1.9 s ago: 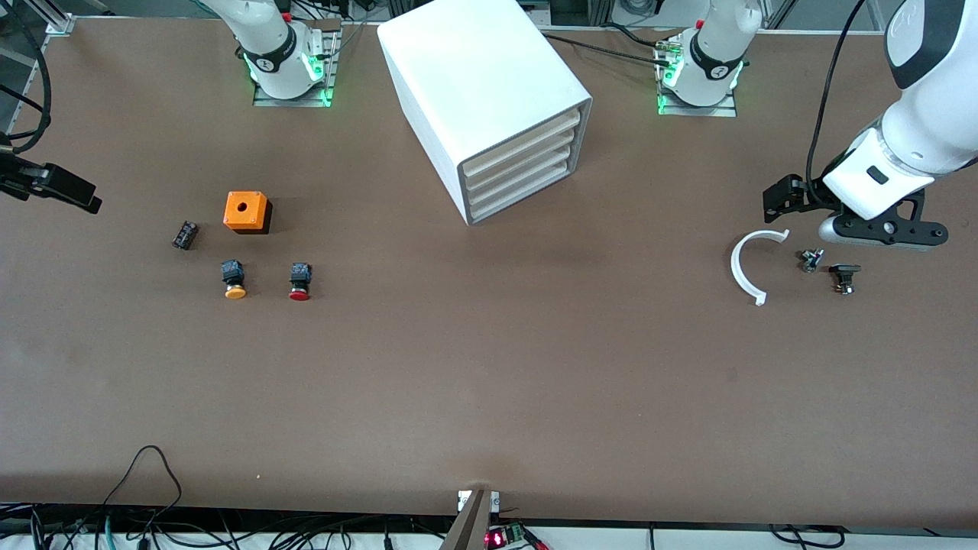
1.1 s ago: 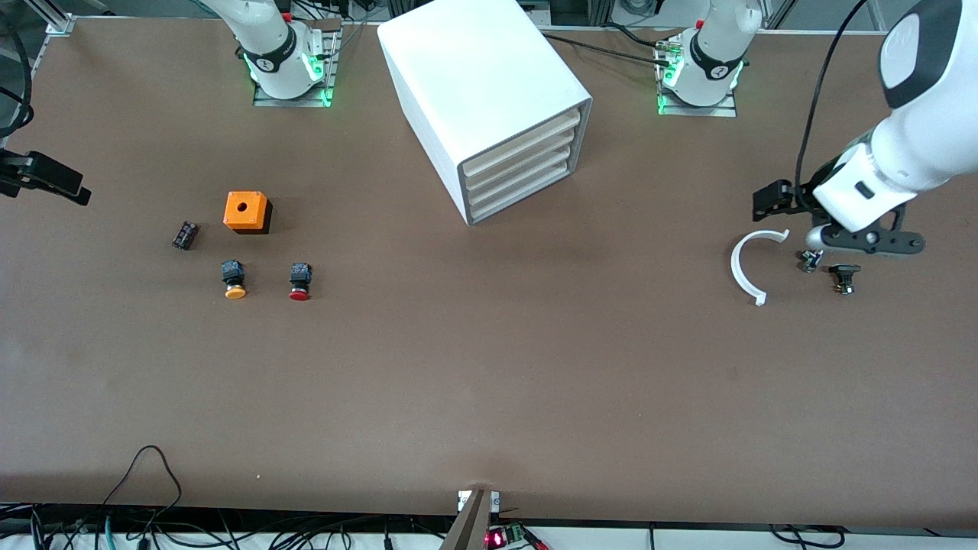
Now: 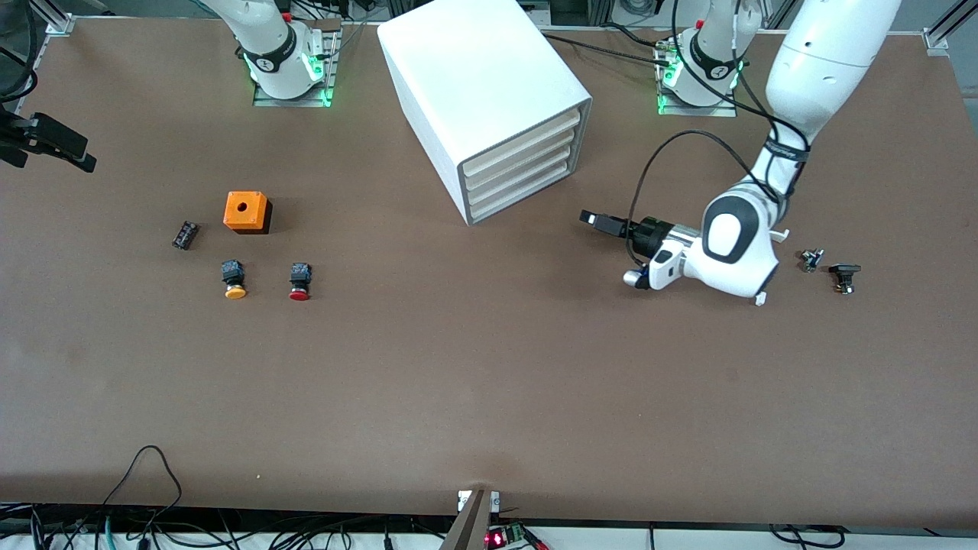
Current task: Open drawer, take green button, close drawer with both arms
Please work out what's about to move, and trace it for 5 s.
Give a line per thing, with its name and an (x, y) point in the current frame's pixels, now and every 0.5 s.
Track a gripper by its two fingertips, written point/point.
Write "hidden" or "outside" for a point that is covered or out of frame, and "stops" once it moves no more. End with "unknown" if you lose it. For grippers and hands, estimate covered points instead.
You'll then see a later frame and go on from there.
green push button: hidden hidden hidden hidden hidden (523, 188) (532, 202) (541, 215) stops
white drawer: (503, 150) (503, 150) (503, 150) (503, 150) (503, 150) (523, 183) (533, 198) (541, 211) stops
robot's left gripper: (579, 214)/(598, 218) (555, 184)/(569, 191) (534, 170)/(548, 175) (534, 164)/(546, 170) (534, 159)/(542, 163) (558, 204)/(562, 206) (583, 238)/(592, 243) (659, 241)/(691, 259) (770, 207)/(826, 227) (811, 206)/(873, 218) (800, 209)/(861, 217)
robot's right gripper: (27, 162)/(91, 167) (29, 163)/(92, 168) (29, 163)/(92, 168) (29, 163)/(92, 168) (39, 171)/(102, 175) (98, 196)/(158, 194) (189, 223)/(246, 211) (351, 226)/(397, 199) (473, 229)/(490, 186) (517, 217)/(515, 173) (524, 220)/(518, 179)

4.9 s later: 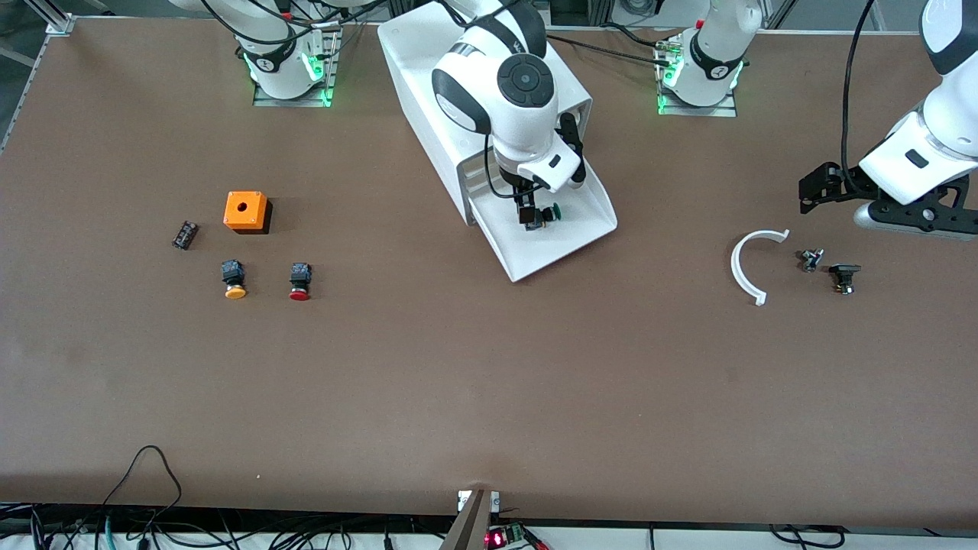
green push button: (541, 215) (541, 215) (541, 215) (541, 215) (541, 215) (541, 215) (541, 215) (541, 215) (536, 226) (503, 255) (420, 267)
robot's left gripper: (803, 208)/(865, 216) (800, 210)/(860, 218) (801, 210)/(861, 218) (801, 211)/(861, 218) (800, 211)/(861, 219) (800, 212)/(860, 220) (801, 213)/(861, 220) (800, 213)/(859, 221) (771, 247)/(824, 254) (699, 280)/(736, 280) (602, 285)/(633, 281)
robot's right gripper: (522, 217)/(516, 175) (530, 240)/(524, 201) (531, 248)/(525, 210) (535, 244)/(528, 206) (533, 240)/(526, 202) (531, 241)/(524, 204) (529, 238)/(524, 210) (530, 233)/(527, 216) (537, 231)/(535, 214) (468, 285)/(479, 267) (338, 303)/(358, 296)

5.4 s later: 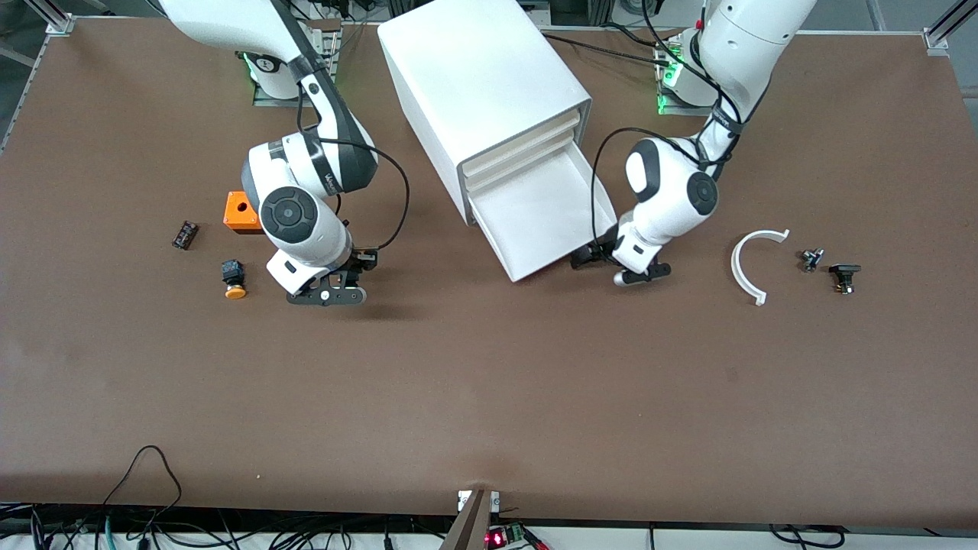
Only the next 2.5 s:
white drawer: (541, 211) (524, 183) (507, 156) stops
robot's left gripper: (571, 265)/(602, 258) (537, 221)/(568, 215) (522, 191)/(554, 186) (573, 225)/(608, 221) (688, 251)/(733, 251) (786, 211)/(844, 214)
robot's right gripper: (337, 269)/(357, 269) (337, 263)/(356, 265) (333, 264)/(361, 266) (314, 256)/(357, 261) (251, 244)/(303, 255) (87, 205)/(147, 219)

